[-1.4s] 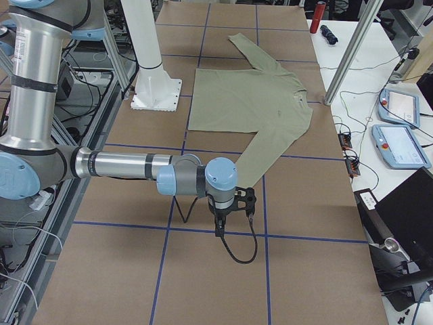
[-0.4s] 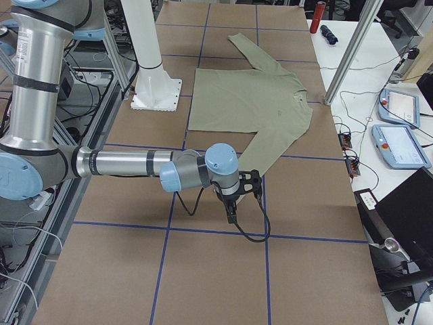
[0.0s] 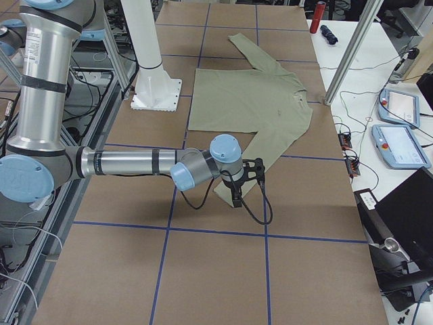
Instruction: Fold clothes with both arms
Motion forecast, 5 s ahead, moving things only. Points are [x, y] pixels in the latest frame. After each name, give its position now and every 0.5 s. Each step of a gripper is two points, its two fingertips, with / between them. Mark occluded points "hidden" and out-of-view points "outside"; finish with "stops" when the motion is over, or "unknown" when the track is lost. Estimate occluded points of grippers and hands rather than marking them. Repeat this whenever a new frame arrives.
robot's right gripper: [239, 177]/[240, 198] [241, 185]/[241, 204] [238, 194]/[238, 211] [236, 194]/[236, 210] [235, 195]/[235, 209] [234, 198]/[234, 198] [235, 183]/[235, 184] [243, 154]/[243, 154] [266, 114]/[266, 114] [280, 77]/[280, 77] [278, 53]/[278, 53]

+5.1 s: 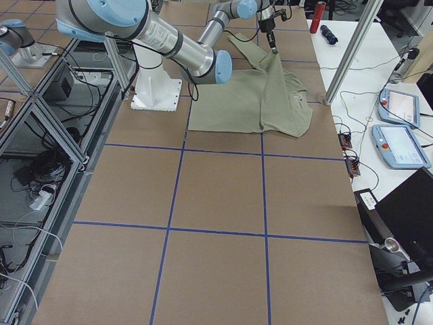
robot's left gripper: outside outside outside outside outside outside/[245, 3] [242, 8]/[239, 13] [235, 21]/[233, 25] [231, 32]/[229, 37] [231, 37]/[228, 41] [230, 38]/[228, 40]
robot's right gripper: [276, 53]/[276, 54] [269, 54]/[269, 54] [272, 52]/[272, 52] [273, 48]/[273, 53] [275, 44]/[274, 53] [282, 64]/[284, 73] [284, 102]/[291, 114] [272, 125]/[281, 139] [270, 127]/[279, 141] stops

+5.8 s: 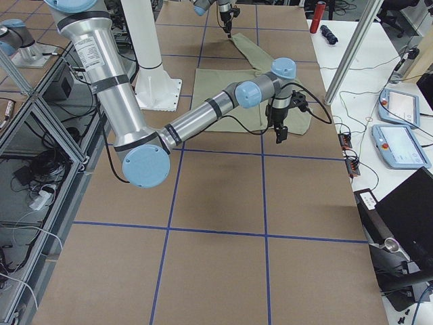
robot's left gripper: [229, 39]/[229, 39] [233, 38]/[233, 38] [252, 38]/[252, 38] [270, 39]/[270, 39] [281, 59]/[281, 59] [273, 87]/[273, 87] [260, 103]/[260, 103] [258, 100]/[255, 105] [259, 79]/[255, 86] [257, 56]/[252, 62] [258, 47]/[252, 52]
robot's right gripper: [270, 128]/[278, 143] [270, 128]/[278, 143] [271, 140]/[279, 156] [269, 148]/[277, 165] [269, 148]/[277, 165] [269, 149]/[277, 166] [268, 150]/[276, 167] [268, 149]/[276, 166] [269, 127]/[274, 143] [263, 102]/[266, 115] [262, 93]/[264, 102]

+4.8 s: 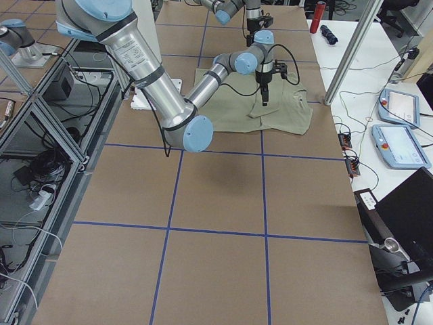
robot's right gripper: [263, 93]/[265, 104] [261, 94]/[264, 101] [258, 99]/[261, 105] [257, 101]/[259, 105] [257, 102]/[259, 105] [256, 103]/[258, 106] [257, 105]/[257, 105] [265, 108]/[265, 108] [271, 118]/[271, 118] [273, 121]/[273, 122] [272, 114]/[275, 119]

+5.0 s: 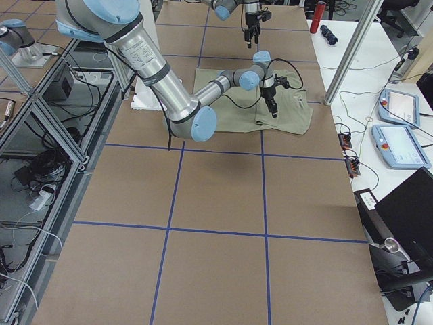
robot's left gripper: [257, 46]/[250, 50] [246, 41]/[242, 45] [226, 44]/[224, 48] [204, 58]/[203, 61] [197, 66]/[198, 70] [197, 68]/[197, 71] stops
robot's right gripper: [272, 115]/[275, 119] [251, 107]/[253, 119] [219, 107]/[217, 121] [202, 109]/[198, 124] [197, 112]/[193, 127] [196, 112]/[193, 127] [196, 112]/[193, 127] [196, 113]/[193, 127] [196, 113]/[193, 128] [196, 114]/[192, 129] [197, 118]/[191, 132]

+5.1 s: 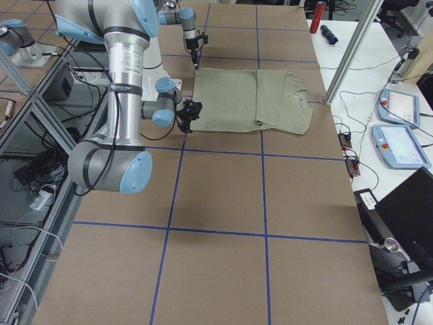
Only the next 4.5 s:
olive green long-sleeve shirt: [248, 102] [248, 101] [248, 101] [247, 100] [245, 98] [242, 97] [237, 99] [236, 100] [241, 101] [246, 101]
robot's left gripper: [197, 71]/[197, 71] [197, 69]/[197, 69] [197, 68]/[197, 68] [197, 68]/[197, 68] [195, 65]/[195, 65] [183, 41]/[183, 41] [185, 38]/[185, 38] [222, 46]/[222, 46] [245, 50]/[245, 50] [258, 63]/[258, 64]
robot's right gripper: [198, 119]/[191, 132] [196, 121]/[191, 131] [195, 123]/[190, 132] [193, 127]/[192, 128] [189, 123]/[189, 124] [174, 97]/[174, 98] [181, 87]/[181, 87] [217, 89]/[217, 90] [248, 100]/[248, 100] [268, 113]/[268, 113]

